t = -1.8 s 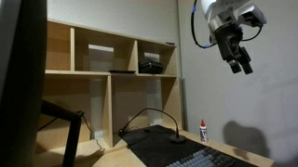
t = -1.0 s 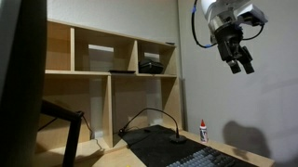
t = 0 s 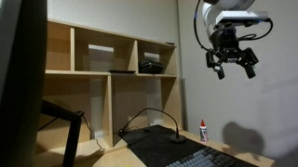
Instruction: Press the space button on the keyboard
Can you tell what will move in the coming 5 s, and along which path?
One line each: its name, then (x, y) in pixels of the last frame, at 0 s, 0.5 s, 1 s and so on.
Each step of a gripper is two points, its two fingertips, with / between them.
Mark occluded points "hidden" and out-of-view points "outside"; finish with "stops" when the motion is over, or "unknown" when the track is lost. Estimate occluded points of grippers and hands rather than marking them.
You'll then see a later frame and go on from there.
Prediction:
gripper: (250, 78)/(223, 79) (238, 114)/(212, 114) (237, 120)/(210, 120) (234, 141)/(207, 139) (234, 148)/(207, 145) (236, 165)/(209, 162) outside outside outside outside (244, 159)/(216, 153)

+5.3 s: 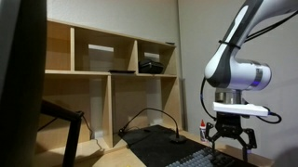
gripper: (243, 158)/(215, 152) outside outside outside outside outside outside outside outside outside (244, 165)/(216, 157)

